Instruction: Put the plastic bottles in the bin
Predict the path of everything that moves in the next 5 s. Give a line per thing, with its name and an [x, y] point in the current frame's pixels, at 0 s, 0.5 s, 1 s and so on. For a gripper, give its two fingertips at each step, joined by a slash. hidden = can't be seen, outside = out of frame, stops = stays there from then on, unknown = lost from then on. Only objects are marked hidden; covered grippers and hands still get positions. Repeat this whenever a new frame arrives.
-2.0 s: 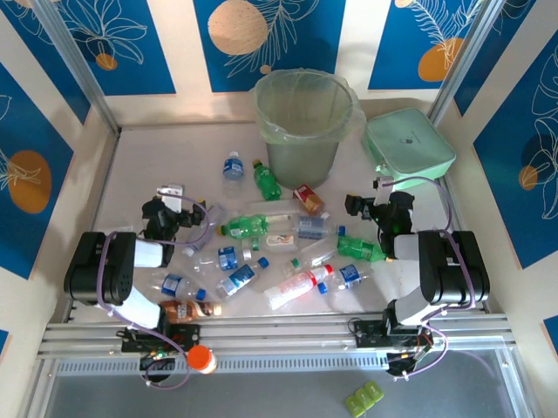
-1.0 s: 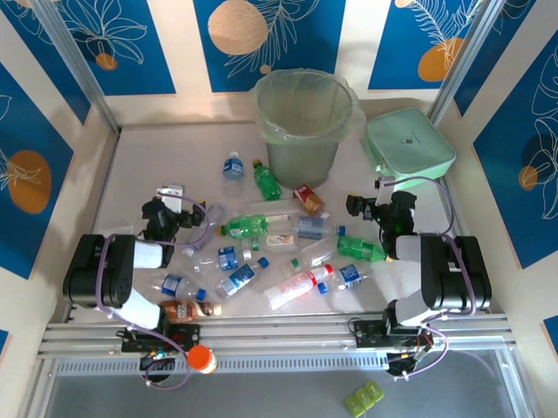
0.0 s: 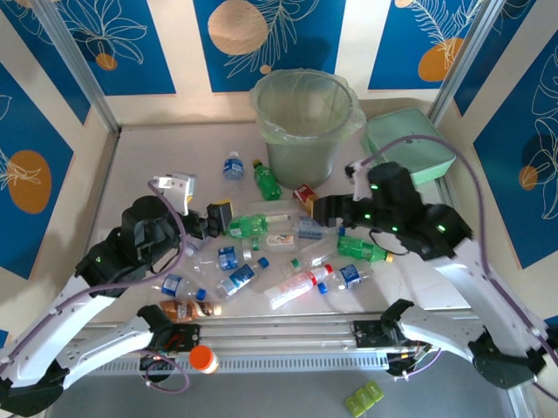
clear bottle with blue cap and label: [345, 278] [345, 278] [345, 278] [345, 275] [344, 267] [335, 185] [317, 88] [304, 100] hidden hidden hidden
robot's left gripper: [194, 192]/[228, 200] [197, 198]/[231, 201] [198, 198]/[232, 201] [199, 199]/[232, 202] [206, 201]/[237, 204] [205, 200]/[236, 207] [207, 200]/[238, 208] [208, 200]/[239, 208] [208, 201]/[239, 209] [209, 201]/[239, 209] [199, 196]/[231, 193]
robot's right gripper: [317, 205]/[343, 202] [354, 270]/[368, 284] [347, 266]/[360, 285] [348, 268]/[356, 281] [348, 258]/[358, 269] [333, 176]/[344, 183] [319, 60]/[329, 67] [304, 93]/[314, 98] [294, 114]/[309, 115] [288, 118]/[310, 118] [300, 98]/[326, 100]

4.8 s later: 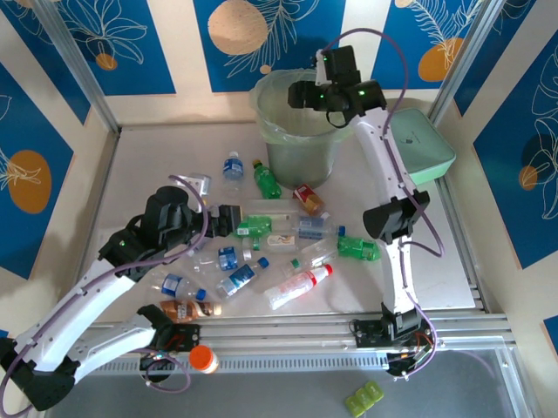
white bottle with red cap: [296, 287] [296, 287] [296, 287] [296, 287] [296, 287] [296, 287] [296, 287] [295, 288] [300, 283] [318, 223] [334, 134]
robot's left gripper: [205, 202]/[236, 207] [197, 190]/[222, 173] [206, 191]/[225, 167] [207, 185]/[224, 162] [213, 219]/[238, 205] [191, 221]/[222, 218] [178, 224]/[212, 223] [180, 225]/[212, 228] [187, 224]/[216, 229] [198, 210]/[222, 219] [215, 209]/[237, 219]
robot's right gripper: [294, 97]/[318, 98] [318, 149]/[342, 155] [339, 207]/[362, 218] [341, 208]/[364, 219] [337, 240]/[357, 251] [338, 255]/[354, 270] [305, 268]/[322, 282] [295, 277]/[309, 292] [298, 278]/[308, 290] [316, 234]/[327, 244] [333, 119]/[344, 128]

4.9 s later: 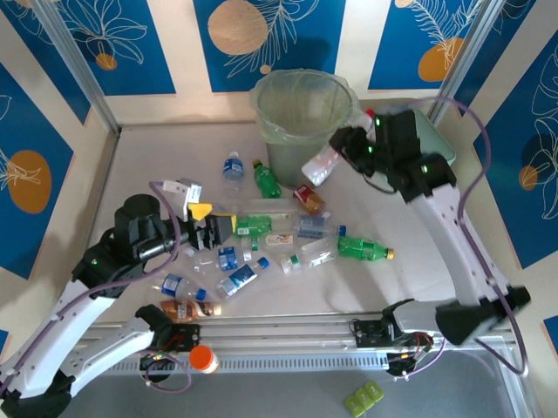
white bottle with red cap: [337, 147] [322, 84] [303, 104] hidden hidden hidden hidden hidden hidden hidden hidden
green bottle with yellow cap: [364, 250] [364, 250] [364, 250] [364, 250] [364, 250] [364, 250] [364, 250] [367, 243] [370, 236] [370, 222] [358, 179]
robot's left gripper: [212, 206]/[234, 215] [219, 210]/[241, 219] [218, 209]/[241, 219] [216, 208]/[240, 218] [216, 213]/[238, 220] [238, 230]/[258, 238] [233, 226]/[255, 235] [229, 223]/[252, 232] [224, 220]/[249, 228] [204, 214]/[230, 220] [177, 215]/[203, 216]
robot's right gripper: [335, 141]/[345, 151] [318, 79]/[329, 86] [290, 107]/[309, 114] [299, 90]/[322, 97] [315, 138]/[338, 145] [358, 222]/[369, 240] [366, 237]/[372, 264] [363, 232]/[366, 258] [364, 236]/[366, 254] [373, 217]/[375, 234] [355, 167]/[362, 184]

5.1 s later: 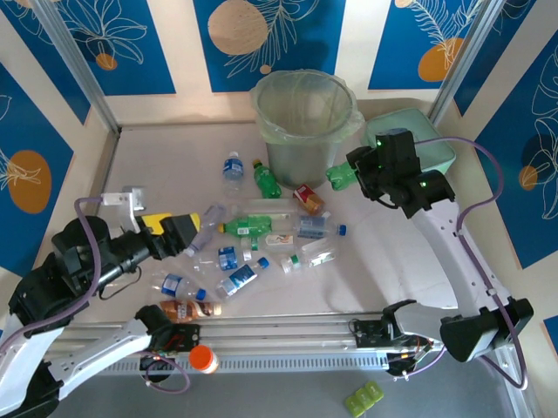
green bottle with yellow cap: [356, 171] [357, 148] [336, 138] [315, 128] [299, 122] [301, 132] [303, 139] stops
clear bottle with blue cap and label: [178, 286] [178, 286] [178, 286] [178, 286] [178, 286] [178, 286] [178, 286] [178, 286] [178, 286] [179, 285] [183, 276]
robot's left gripper: [174, 214]/[199, 214] [214, 200]/[235, 196] [223, 194]/[238, 180] [215, 199]/[232, 190] [198, 205]/[224, 199] [179, 221]/[209, 214] [158, 262]/[188, 244] [158, 278]/[184, 252] [159, 288]/[180, 263] [165, 290]/[183, 266] [174, 277]/[186, 261]
robot's right gripper: [354, 160]/[362, 177] [353, 138]/[362, 154] [339, 96]/[350, 109] [287, 103]/[301, 110] [285, 118]/[307, 122] [283, 101]/[308, 105] [289, 167]/[312, 171] [290, 203]/[312, 204] [300, 199]/[324, 200] stops

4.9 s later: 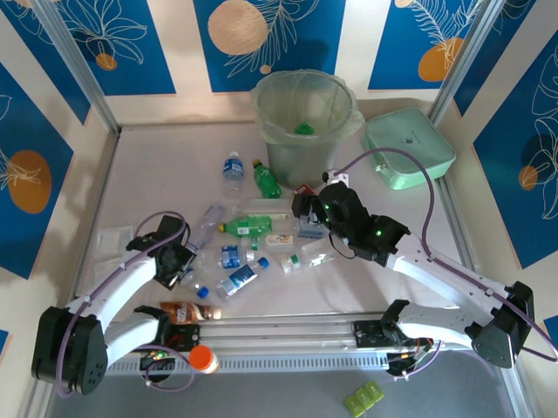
clear bottle with blue cap and label: [183, 278] [183, 261] [199, 231] [229, 214] [243, 218] [249, 219] [262, 202] [289, 138] [304, 102] [298, 127] hidden
robot's left gripper: [173, 279]/[186, 262] [171, 266]/[181, 253] [185, 225]/[193, 215] [228, 201]/[235, 200] [245, 209]/[250, 211] [246, 206]/[252, 209] [239, 202]/[252, 208] [197, 192]/[220, 196] [195, 201]/[218, 203] [196, 202]/[219, 205] [195, 201]/[219, 200]
robot's right gripper: [300, 198]/[324, 199] [300, 198]/[324, 198] [282, 197]/[299, 192] [264, 201]/[274, 194] [238, 189]/[243, 183] [234, 197]/[238, 195] [247, 187]/[250, 186] [293, 99]/[304, 102] [305, 76]/[322, 79] [292, 110]/[311, 112] [295, 94]/[319, 95]

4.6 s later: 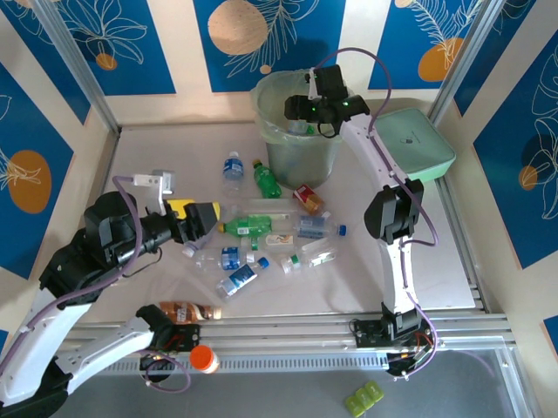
clear bottle with green neck label: [310, 255] [310, 255] [310, 255] [310, 255] [310, 255] [310, 255] [310, 256] [311, 256] [312, 257] [315, 264] [322, 250]
robot's left gripper: [197, 202]/[219, 204] [195, 199]/[218, 195] [218, 188]/[230, 170] [213, 148]/[212, 130] [198, 144]/[200, 130] [192, 151]/[196, 134] [191, 151]/[198, 135] [165, 164]/[185, 150] [171, 205]/[203, 194] [167, 224]/[200, 218] [161, 234]/[194, 234]
robot's right gripper: [292, 110]/[312, 111] [290, 97]/[314, 96] [273, 159]/[296, 155] [285, 182]/[307, 181] [281, 187]/[304, 187] [289, 197]/[312, 198] [327, 247]/[344, 259] [310, 246]/[327, 263] [309, 246]/[322, 259] [314, 249]/[334, 269] [324, 254]/[337, 266]

